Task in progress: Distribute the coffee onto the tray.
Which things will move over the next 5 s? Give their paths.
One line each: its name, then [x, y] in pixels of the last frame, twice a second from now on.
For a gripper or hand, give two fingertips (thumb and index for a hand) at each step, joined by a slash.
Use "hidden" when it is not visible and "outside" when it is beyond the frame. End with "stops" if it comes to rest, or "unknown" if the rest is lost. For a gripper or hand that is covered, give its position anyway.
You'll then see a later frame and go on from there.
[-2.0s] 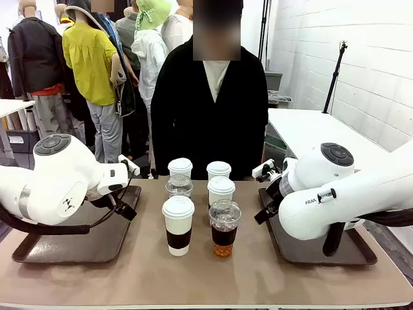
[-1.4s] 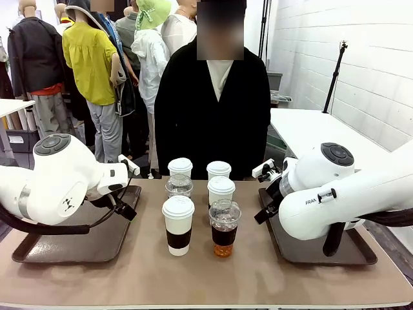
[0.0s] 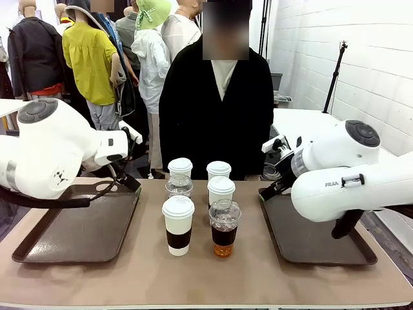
white paper coffee cup: [221, 201] [221, 201] [221, 201] [221, 201] [221, 201] [221, 201] [221, 201] [221, 200] [222, 200] [226, 187] [227, 160]
hand on the left: outside outside outside outside outside outside outside outside outside [168, 176]/[162, 182] [172, 161]/[169, 169]
hand on the right: [247, 181]/[251, 187] [247, 181]/[251, 187] [247, 181]/[250, 187] [244, 180]/[248, 187] [239, 180]/[244, 187] [239, 180]/[247, 185] [240, 160]/[245, 168] [236, 169]/[240, 179] [231, 179]/[234, 190] [233, 171]/[232, 185] [234, 145]/[227, 160]
robot's left gripper: [142, 192]/[122, 178] [139, 182]/[119, 167] [136, 175]/[117, 160] [126, 170]/[113, 156] [123, 172]/[112, 159] stops
robot's right gripper: [282, 185]/[262, 197] [286, 176]/[266, 189] [288, 169]/[269, 181] [290, 161]/[274, 172] [290, 164]/[275, 174] stops

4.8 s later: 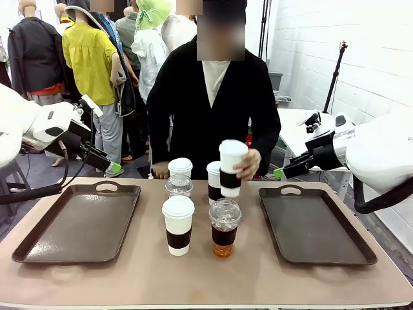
white paper coffee cup: [232, 168] [218, 147] [204, 126] [196, 116] [162, 121] [110, 149] [87, 173] [77, 186] [75, 191] stops
hand on the left: [169, 172]/[163, 178] [177, 145]/[178, 156] [185, 118]/[192, 134] [187, 107]/[194, 121] [152, 110]/[154, 125] [118, 135]/[97, 143] [96, 157]/[76, 170] [87, 168]/[75, 183] [87, 172]/[87, 187] [121, 166]/[125, 178] [172, 160]/[174, 167]
hand on the right: [239, 152]/[234, 167] [226, 135]/[218, 148] [213, 117]/[203, 130] [213, 114]/[214, 125] [244, 180]/[250, 185] [245, 180]/[249, 187] [244, 179]/[248, 186] [244, 178]/[248, 185] [246, 178]/[250, 184] [249, 179]/[253, 185] [253, 182]/[257, 187]
robot's right gripper: [290, 163]/[276, 173] [289, 163]/[277, 176] [288, 163]/[286, 182] [278, 162]/[281, 180] [268, 170]/[266, 185] [265, 176]/[261, 192] [266, 178]/[263, 194] [266, 187]/[263, 203] [258, 208]/[260, 226] [256, 212]/[258, 230] [255, 214]/[258, 232]

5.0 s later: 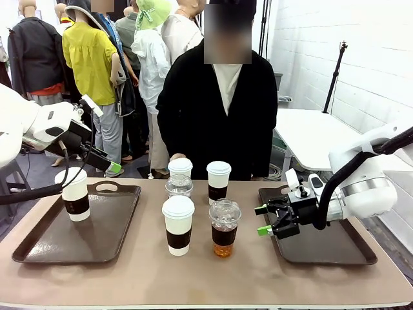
white paper coffee cup: [180, 180] [180, 180] [180, 180] [180, 180] [180, 180] [180, 180] [180, 180] [179, 171] [165, 164] [142, 162] [122, 174]
clear iced coffee cup: [224, 228] [224, 228] [224, 228] [224, 228] [224, 228] [223, 228] [222, 227] [231, 216] [251, 205] [276, 197] [282, 195]
hand on the left: [172, 160]/[174, 167] [174, 161]/[176, 169] outside outside [179, 161]/[166, 178] [180, 163]/[167, 178] [182, 165]/[168, 179] [182, 160]/[171, 176] [169, 156]/[157, 172] [148, 152]/[132, 167] [132, 168]/[110, 175]
hand on the right: [253, 182]/[257, 187] outside outside outside [243, 180]/[247, 187] stops
robot's right gripper: [255, 214]/[258, 232] [247, 218]/[249, 236] [240, 222]/[243, 240] [233, 222]/[237, 240] [228, 220]/[231, 238] [222, 223]/[226, 240] [219, 225]/[222, 237] [224, 220]/[226, 231] [259, 196]/[260, 204] [278, 194]/[279, 202] [277, 195]/[278, 203]

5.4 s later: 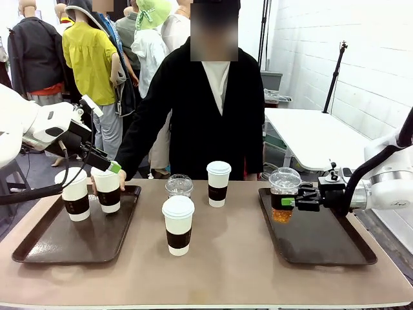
white paper coffee cup: [107, 187] [105, 196] stops
clear iced coffee cup: [283, 194] [288, 190] stops
hand on the left: [121, 185]/[94, 183] [121, 196]/[91, 193] [136, 191]/[116, 191] [152, 185]/[141, 189] [168, 180]/[166, 187] [168, 180]/[165, 187] [168, 180]/[163, 187] [165, 181]/[160, 187] [169, 177]/[162, 183] [194, 171]/[186, 181] [211, 172]/[208, 183]
hand on the right: [246, 180]/[250, 186] [245, 178]/[249, 185] outside outside outside outside outside [243, 181]/[247, 187] [238, 181]/[242, 187] [236, 180]/[240, 186] [236, 178]/[239, 185]
robot's right gripper: [281, 194]/[282, 202] [287, 190]/[286, 197] [288, 189]/[286, 195] [289, 190]/[287, 196] [291, 190]/[288, 198] [296, 192]/[292, 199] [306, 198]/[302, 205] [306, 199]/[302, 206] [306, 199]/[302, 206] [306, 199]/[302, 206] [312, 201]/[307, 208]

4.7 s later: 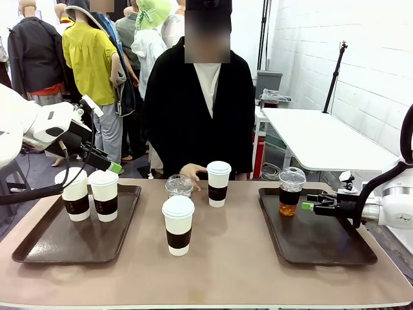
white paper coffee cup: [218, 183] [218, 183] [212, 166] [166, 161] [101, 169] [86, 180] stops
hand on the left: [208, 170]/[199, 181] [214, 174]/[215, 184] [210, 160]/[214, 174] [164, 152]/[165, 168] [113, 161]/[89, 167] [97, 167]/[81, 174] [131, 158]/[123, 160] outside outside outside outside
hand on the right: [236, 179]/[239, 185] [236, 178]/[239, 184] [236, 178]/[239, 185] [236, 180]/[240, 186] [238, 180]/[242, 186] [246, 178]/[250, 185] [250, 180]/[254, 186] outside outside outside [242, 180]/[247, 186]
robot's right gripper: [307, 199]/[303, 206] [314, 204]/[310, 212] [310, 209]/[308, 220] [297, 210]/[298, 223] [281, 210]/[283, 225] [267, 209]/[269, 224] [270, 209]/[271, 224] [268, 209]/[270, 224] [258, 208]/[258, 223] [246, 207]/[247, 222] [232, 201]/[232, 216]

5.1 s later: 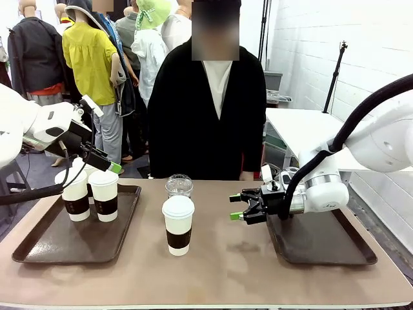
white paper coffee cup: [178, 225] [178, 225] [178, 225] [178, 225] [178, 225] [178, 225] [175, 196] [173, 167] [170, 139] [151, 151] [133, 164]
hand on the left: outside outside outside [158, 181]/[154, 187] [161, 180]/[155, 185] [162, 175]/[157, 182] [160, 155]/[160, 166] [158, 136]/[163, 150] [156, 116]/[166, 134] [147, 134]/[144, 140] [138, 152]/[122, 146]
hand on the right: [240, 179]/[246, 185] [241, 157]/[246, 164] [214, 161]/[221, 171] [181, 172]/[189, 185] [172, 194]/[175, 214] [174, 194]/[172, 217] [169, 167]/[171, 186] [164, 139]/[169, 155] [159, 112]/[168, 123] [190, 135]/[197, 145] [221, 159]/[227, 167]
robot's right gripper: [230, 201]/[231, 216] [229, 201]/[230, 217] [221, 201]/[223, 216] [208, 201]/[211, 217] [218, 204]/[220, 219] [225, 205]/[227, 220] [225, 205]/[227, 220] [225, 205]/[227, 220] [225, 205]/[227, 220] [221, 203]/[222, 218] [208, 200]/[209, 215]

